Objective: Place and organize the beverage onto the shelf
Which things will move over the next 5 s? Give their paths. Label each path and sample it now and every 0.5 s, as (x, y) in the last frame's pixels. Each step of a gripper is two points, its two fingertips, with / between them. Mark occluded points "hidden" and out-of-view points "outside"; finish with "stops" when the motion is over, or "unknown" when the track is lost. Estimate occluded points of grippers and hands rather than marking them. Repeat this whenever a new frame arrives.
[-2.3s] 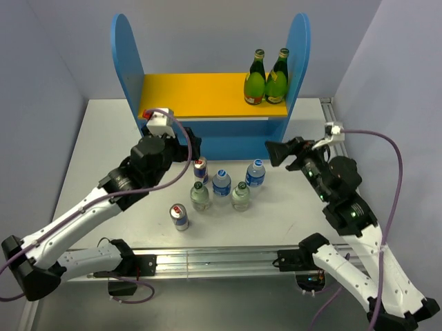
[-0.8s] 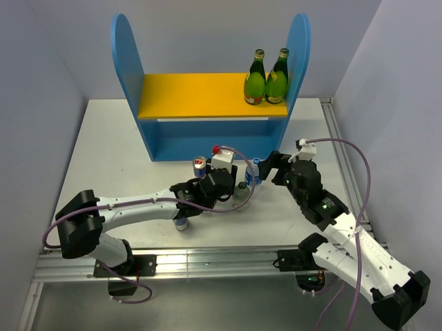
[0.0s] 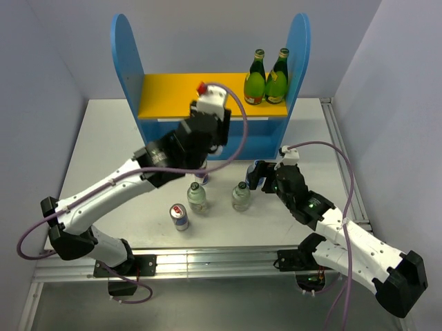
blue-label plastic bottle: (215, 135) (191, 106) (169, 87) (147, 68) stops
blue-label plastic bottle: (255, 177) (255, 177) (255, 177) (255, 177) (255, 177) (255, 177) (256, 174) (251, 124) (209, 97) (183, 84) (172, 74)
robot's left gripper: (210, 117)/(225, 121) (151, 55)/(168, 55) (138, 62)/(154, 60) (132, 64)/(158, 60) (133, 64)/(159, 60) (132, 93)/(159, 87) (139, 101)/(165, 96) (136, 101)/(164, 96) (135, 103)/(163, 98) (137, 105)/(165, 100) (136, 109)/(165, 104)
robot's right gripper: (248, 175)/(270, 176) (248, 175)/(270, 176) (248, 175)/(270, 176) (248, 174)/(270, 176) (248, 175)/(270, 176) (245, 170)/(267, 173) (251, 163)/(264, 165) (246, 113)/(263, 115) (188, 72)/(206, 70) (169, 75)/(186, 73) (160, 70)/(183, 66)

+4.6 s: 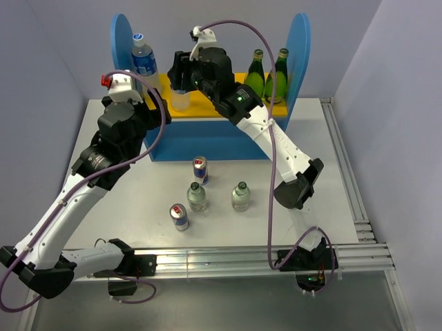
blue-label plastic bottle: (179, 82) (172, 72) (171, 67) (173, 67) stops
robot's left gripper: (137, 106)/(165, 101) (136, 109)/(165, 104) (135, 109)/(163, 104) (144, 116)/(174, 113) (157, 152)/(184, 152) (169, 181)/(195, 183) (165, 197)/(192, 198) (162, 192)/(189, 194) (152, 187)/(179, 189) (147, 187)/(175, 188) (144, 188)/(171, 188)
robot's right gripper: (168, 75)/(184, 72) (159, 71)/(184, 67) (164, 83)/(188, 79) (181, 109)/(205, 103) (225, 161)/(249, 157) (235, 204)/(260, 204) (234, 208)/(258, 208) (234, 193)/(252, 195) (238, 183)/(256, 185) (244, 146)/(261, 151) (255, 140)/(270, 145)

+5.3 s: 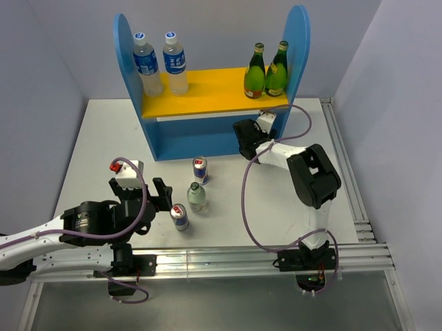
green glass bottle: (255, 73) (256, 61) stops
green glass bottle: (277, 71) (276, 57) stops
robot's right gripper: (254, 136)/(268, 142) (251, 125)/(269, 133) (252, 126)/(268, 134) (254, 127)/(268, 133) (252, 122)/(267, 129) (250, 118)/(267, 128) (242, 115)/(261, 123) (225, 146)/(248, 149) (204, 178)/(227, 172) (198, 219)/(218, 207) (187, 207)/(207, 197)

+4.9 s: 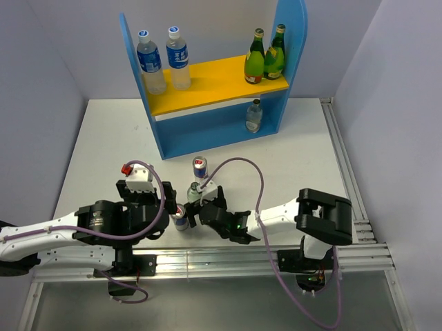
blue-label plastic bottle: (151, 63) (151, 63) (151, 63) (151, 63) (151, 63) (150, 60) (148, 55) (146, 50) stops
blue-label plastic bottle: (178, 59) (178, 59) (178, 59) (178, 59) (178, 59) (177, 56) (175, 51) (173, 48) stops
small clear glass bottle: (197, 197) (198, 194) (216, 191) hidden hidden hidden hidden hidden hidden hidden hidden
blue and yellow shelf: (217, 92) (217, 92) (217, 92) (217, 92) (217, 92) (216, 89) (214, 85) (210, 82) stops
green glass bottle: (255, 59) (255, 59) (255, 59) (255, 59) (255, 59) (253, 55) (251, 50) stops
green glass bottle: (276, 54) (276, 54) (276, 54) (276, 54) (276, 54) (274, 51) (271, 46) stops
robot's right gripper: (187, 210)/(208, 199) (188, 194)/(206, 187) (206, 187)/(224, 184) (231, 153)/(249, 155) (234, 122)/(250, 125) (239, 114)/(254, 119) (235, 110)/(252, 116) (233, 110)/(251, 116) (235, 108)/(254, 113) (237, 110)/(251, 114) (235, 106)/(249, 111)

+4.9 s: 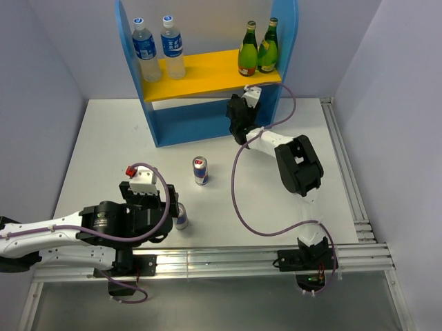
blue and silver can: (200, 170) (200, 170) (200, 170) (200, 170) (200, 170) (200, 170) (200, 170) (200, 170) (201, 166) (202, 152) (203, 118)
robot's left gripper: (148, 192)/(176, 194) (149, 192)/(177, 194) (149, 192)/(178, 195) (149, 193)/(178, 195) (150, 193)/(178, 196) (154, 192)/(183, 195) (164, 205)/(191, 208) (167, 216)/(192, 214) (169, 208)/(190, 204) (172, 193)/(186, 189) (173, 176)/(186, 174)
robot's right gripper: (235, 107)/(250, 112) (232, 98)/(245, 105) (228, 98)/(245, 107) (224, 104)/(244, 111) (222, 110)/(243, 115) (217, 138)/(240, 138) (196, 181)/(217, 173) (193, 178)/(214, 171) (194, 159)/(207, 156) (193, 141)/(206, 139) (196, 112)/(209, 111)

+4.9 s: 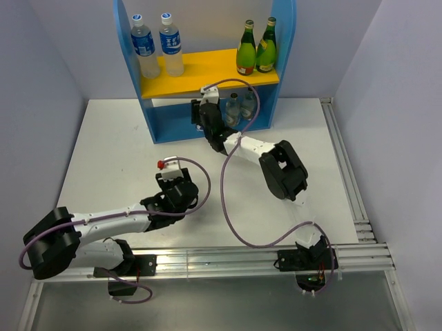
blue and silver can: (201, 117) (198, 119) (193, 120) (182, 125) (183, 120) (185, 114) stops
robot's left gripper: (173, 178)/(186, 175) (172, 174)/(186, 171) (172, 172)/(186, 169) (161, 139)/(174, 135) (168, 127)/(180, 123) (169, 120)/(181, 117) (165, 121)/(177, 118) (163, 107)/(176, 103) (166, 104)/(178, 101) (162, 109)/(174, 105) (161, 109)/(173, 105)
robot's right gripper: (194, 110)/(207, 109) (188, 106)/(205, 105) (185, 108)/(206, 108) (199, 122)/(220, 121) (205, 131)/(227, 131) (210, 141)/(232, 140) (210, 142)/(231, 141) (211, 142)/(232, 141) stops

